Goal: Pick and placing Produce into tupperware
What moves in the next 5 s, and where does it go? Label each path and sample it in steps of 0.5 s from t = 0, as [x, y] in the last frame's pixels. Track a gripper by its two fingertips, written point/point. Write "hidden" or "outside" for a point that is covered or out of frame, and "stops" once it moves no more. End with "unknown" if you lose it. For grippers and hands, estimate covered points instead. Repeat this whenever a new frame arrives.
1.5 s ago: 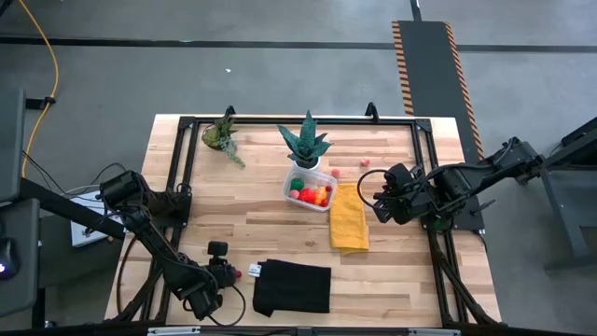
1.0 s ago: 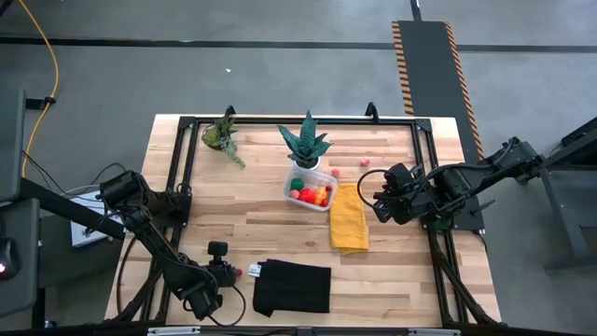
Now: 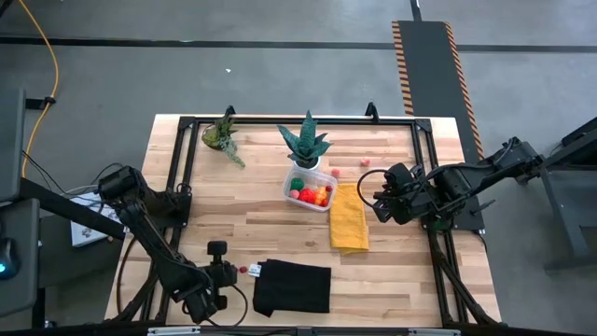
dark red berry: [243, 270] [254, 252] [264, 234] [280, 217] [299, 202] [315, 189] [317, 185] stops
robot's left gripper: [236, 270]/[236, 270] [246, 258]/[246, 258] [257, 242]/[257, 242] [276, 214]/[276, 214] [293, 187]/[293, 187] [312, 192]/[312, 192] [312, 188]/[312, 188] stops
robot's right gripper: [376, 193]/[382, 187] [373, 194]/[379, 188] [367, 196]/[373, 189] [366, 196]/[372, 189] [374, 189]/[378, 180] [380, 180]/[383, 172] [364, 193]/[366, 187] [357, 184]/[359, 179] stops

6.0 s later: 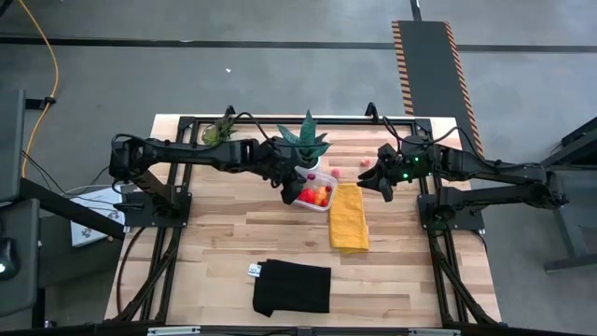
dark red berry: [311, 177] [308, 178] hidden hidden hidden hidden hidden [300, 190] stops
robot's left gripper: [304, 181]/[304, 181] [301, 181]/[301, 181] [300, 184]/[300, 184] [298, 185]/[299, 186] [304, 187]/[306, 190] [294, 198]/[294, 198] [273, 205]/[273, 205] [264, 192]/[264, 192] [239, 177]/[239, 177] [223, 180]/[223, 180] [217, 182]/[217, 182]
robot's right gripper: [357, 184]/[358, 178] [357, 184]/[358, 178] [357, 184]/[358, 178] [357, 184]/[358, 178] [357, 184]/[358, 178] [358, 186]/[360, 180] [368, 190]/[369, 185] [367, 167]/[368, 166] [362, 150]/[365, 146] [361, 147]/[368, 140] [368, 150]/[375, 144]

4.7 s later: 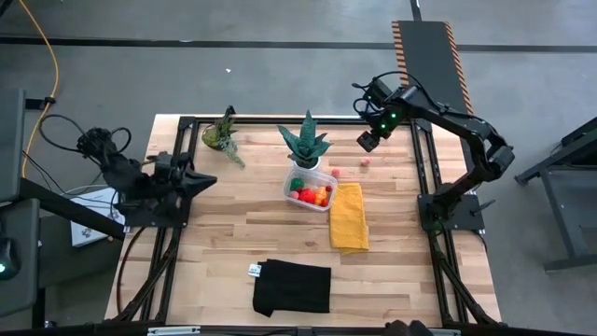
small pink fruit: [365, 161] [365, 161] [365, 161] [365, 161] [365, 161] [365, 161] hidden hidden hidden hidden [349, 140]
robot's left gripper: [219, 180]/[219, 180] [222, 182]/[222, 182] [226, 176]/[226, 176] stops
robot's right gripper: [364, 146]/[371, 140] [367, 152]/[375, 146] [366, 154]/[373, 147] [363, 160]/[372, 151] [360, 162]/[369, 154] [360, 168]/[369, 160] [362, 166]/[369, 160] [363, 165]/[368, 161] [367, 158]/[372, 154] [363, 143]/[368, 139] [346, 141]/[350, 136]

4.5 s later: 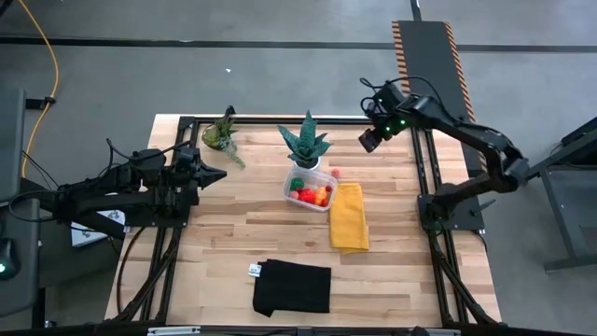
small pink fruit: hidden [349, 140] hidden hidden hidden hidden hidden hidden hidden hidden [312, 186]
robot's right gripper: [363, 143]/[368, 139] [346, 141]/[350, 136] [342, 148]/[344, 142] [334, 177]/[335, 170] [328, 191]/[330, 184] [326, 192]/[328, 184] [320, 196]/[321, 188] [321, 197]/[321, 188] [321, 196]/[322, 185] [335, 167]/[341, 156] [365, 149]/[374, 143]

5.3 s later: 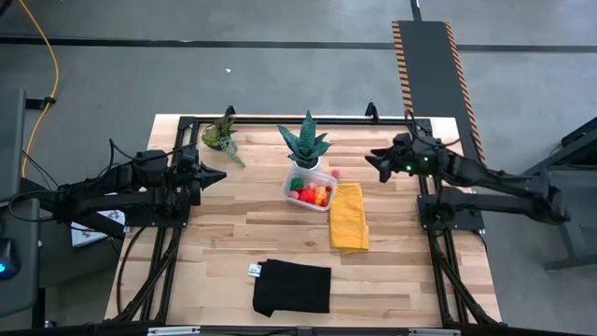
robot's right gripper: [364, 156]/[370, 151] [361, 165]/[365, 159] [358, 174]/[361, 167] [355, 169]/[359, 163] [354, 172]/[358, 162] [354, 176]/[357, 165] [342, 177]/[345, 166] [339, 178]/[341, 167] [339, 178]/[341, 166] [336, 178]/[338, 166] [335, 180]/[337, 171]

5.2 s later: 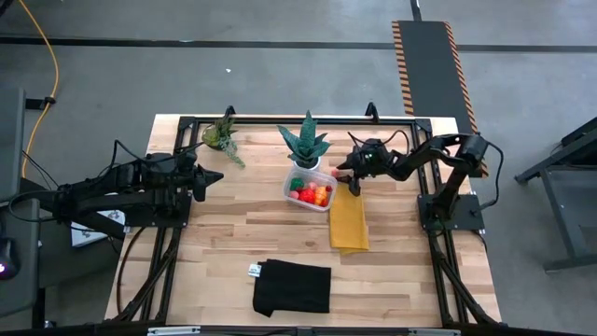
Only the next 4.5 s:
small pink fruit: [336, 173] [336, 173] [336, 173] [333, 168] [342, 151] [351, 157] [355, 176] [354, 195] [344, 196] [331, 190]
robot's right gripper: [334, 179]/[336, 170] [334, 179]/[335, 169] [334, 177]/[335, 171] [332, 173]/[333, 168] [340, 155]/[342, 150] [350, 160]/[351, 155] [355, 179]/[354, 173] [357, 198]/[354, 193] [343, 201]/[344, 196] [327, 195]/[331, 188]

